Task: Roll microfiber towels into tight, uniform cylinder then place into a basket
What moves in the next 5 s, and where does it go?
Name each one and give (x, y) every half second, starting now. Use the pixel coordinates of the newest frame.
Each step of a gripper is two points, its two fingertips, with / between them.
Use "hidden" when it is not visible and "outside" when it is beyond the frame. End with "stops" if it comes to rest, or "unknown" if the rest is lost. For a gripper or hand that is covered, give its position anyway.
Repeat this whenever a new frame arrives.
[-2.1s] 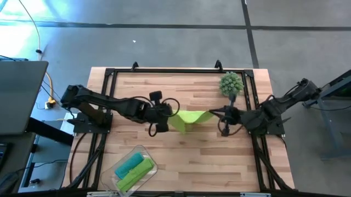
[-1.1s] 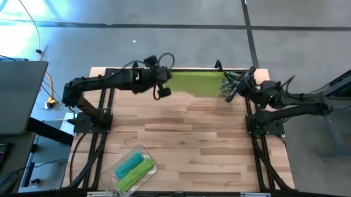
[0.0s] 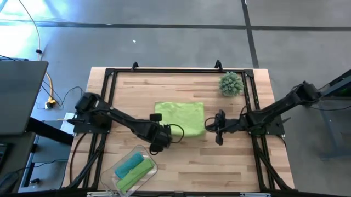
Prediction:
robot's left gripper: (162, 131)/(162, 131) (161, 135)/(161, 135) (159, 121)/(159, 121) (158, 120)/(158, 120) (158, 114)/(158, 114) (160, 112)/(160, 112) (160, 111)/(160, 111) (156, 111)/(156, 112) (151, 108)/(153, 112) (154, 119)/(156, 123) (156, 127)/(158, 130)
robot's right gripper: (205, 127)/(205, 127) (202, 128)/(202, 128) (201, 114)/(201, 114) (198, 114)/(198, 114) (197, 109)/(197, 109) (197, 106)/(197, 106) (196, 108)/(198, 104) (194, 114)/(196, 111) (194, 114)/(196, 110) (192, 120)/(193, 117) (195, 115)/(197, 111)

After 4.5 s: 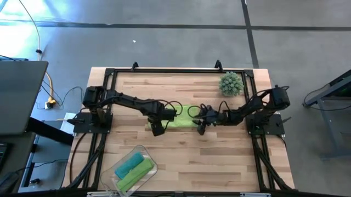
light green microfiber towel: (174, 117) (175, 117) (176, 117) (177, 118) (181, 118) (185, 118) stops
robot's left gripper: (154, 119)/(156, 123) (156, 127)/(158, 130) (174, 136)/(174, 140) (158, 120)/(158, 124) (159, 130)/(161, 134) (179, 139)/(179, 143) (173, 130)/(172, 135) (172, 131)/(173, 135) (173, 131)/(172, 136) (175, 132)/(171, 137) (179, 134)/(175, 137)
robot's right gripper: (192, 120)/(193, 117) (195, 115)/(197, 111) (192, 111)/(194, 107) (189, 119)/(191, 116) (192, 113)/(194, 109) (188, 115)/(190, 111) (190, 130)/(191, 127) (192, 127)/(194, 123) (196, 133)/(196, 128) (198, 136)/(197, 131) (198, 138)/(197, 133)

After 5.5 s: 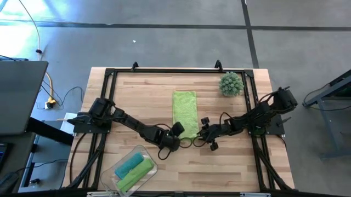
light green microfiber towel: (185, 115) (185, 115) (180, 120) (178, 118) stops
robot's left gripper: (179, 131)/(175, 135) (178, 137)/(176, 141) (177, 146)/(177, 147) (170, 139)/(170, 139) (169, 134)/(169, 134) (168, 134)/(168, 134) (169, 135)/(169, 136) (165, 132)/(165, 135) (161, 131)/(160, 134) (150, 119)/(150, 121) (162, 117)/(162, 122)
robot's right gripper: (198, 139)/(197, 134) (196, 138)/(196, 136) (195, 140)/(195, 140) (192, 137)/(192, 137) (191, 128)/(191, 128) (190, 133)/(190, 128) (190, 134)/(190, 130) (190, 134)/(190, 130) (185, 138)/(185, 133) (190, 132)/(189, 128) (190, 122)/(191, 118)

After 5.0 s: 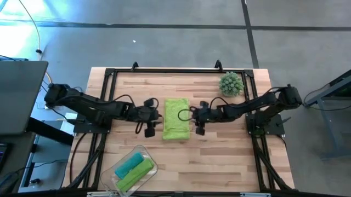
robot's left gripper: (162, 117)/(162, 122) (165, 129)/(163, 135) (165, 131)/(161, 135) (166, 135)/(162, 138) (169, 135)/(166, 139) (168, 137)/(166, 139) (168, 137)/(167, 139) (169, 140)/(168, 141) (169, 141)/(169, 141) (167, 141)/(167, 142) (160, 134)/(160, 137)
robot's right gripper: (190, 122)/(191, 118) (188, 122)/(188, 117) (186, 133)/(185, 128) (188, 140)/(186, 136) (189, 141)/(188, 137) (189, 137)/(188, 132) (190, 136)/(189, 131) (191, 133)/(191, 132) (190, 132)/(190, 132) (188, 129)/(188, 129) (187, 127)/(187, 126)

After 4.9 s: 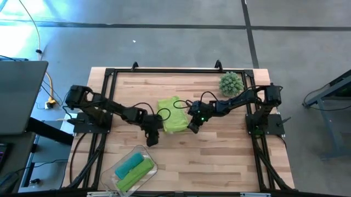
light green microfiber towel: (173, 114) (172, 111) (171, 109) (171, 109) (171, 108) (168, 111) (172, 120) (174, 121) (174, 115) stops
robot's left gripper: (159, 135)/(159, 138) (173, 127)/(172, 130) (173, 123)/(173, 127) (169, 124)/(170, 128) (170, 119)/(171, 124) (168, 128)/(169, 132) (167, 133)/(167, 134) (164, 136)/(164, 136) (165, 131)/(165, 131) stops
robot's right gripper: (187, 127)/(187, 127) (184, 123)/(184, 123) (183, 122)/(183, 122) (183, 121)/(183, 121) (184, 120)/(184, 120) (184, 119)/(184, 119) (187, 119)/(188, 116) (186, 131)/(184, 126) (184, 136)/(182, 132) (184, 134)/(182, 131) (184, 130)/(182, 126)

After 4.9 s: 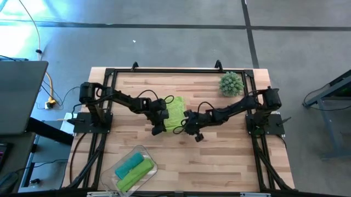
light green microfiber towel: (174, 115) (173, 112) (173, 110) (178, 108) (178, 108) (176, 109) (175, 109) (176, 108) (177, 106) stops
robot's left gripper: (165, 131)/(165, 131) (164, 130)/(164, 133) (161, 119)/(161, 123) (168, 119)/(167, 124) (169, 117)/(169, 120) (168, 124)/(168, 124) (167, 121)/(167, 121) (168, 120)/(168, 121) (169, 116)/(169, 119) (171, 117)/(169, 122) (171, 111)/(170, 115)
robot's right gripper: (184, 130)/(182, 127) (183, 129)/(182, 125) (183, 126)/(183, 124) (184, 124)/(184, 124) (184, 123)/(184, 123) (186, 123)/(186, 121) (185, 124)/(184, 120) (186, 121)/(185, 118) (186, 119)/(186, 117) (187, 122)/(187, 122) (186, 123)/(186, 123)

